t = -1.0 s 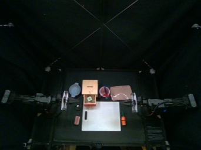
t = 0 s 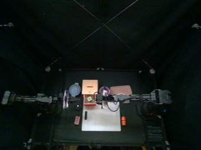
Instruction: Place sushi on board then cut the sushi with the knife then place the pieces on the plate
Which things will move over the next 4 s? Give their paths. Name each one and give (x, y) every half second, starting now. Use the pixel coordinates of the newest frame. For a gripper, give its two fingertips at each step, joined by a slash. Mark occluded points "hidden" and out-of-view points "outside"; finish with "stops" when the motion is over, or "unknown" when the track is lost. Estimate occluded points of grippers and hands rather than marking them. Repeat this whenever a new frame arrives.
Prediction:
robot's right gripper: (97, 103)/(98, 98) (91, 102)/(91, 95) (91, 103)/(89, 95) (91, 102)/(89, 95) (90, 103)/(87, 96) (90, 102)/(88, 96) (90, 102)/(88, 96) (92, 99)/(91, 94) (98, 102)/(97, 96)

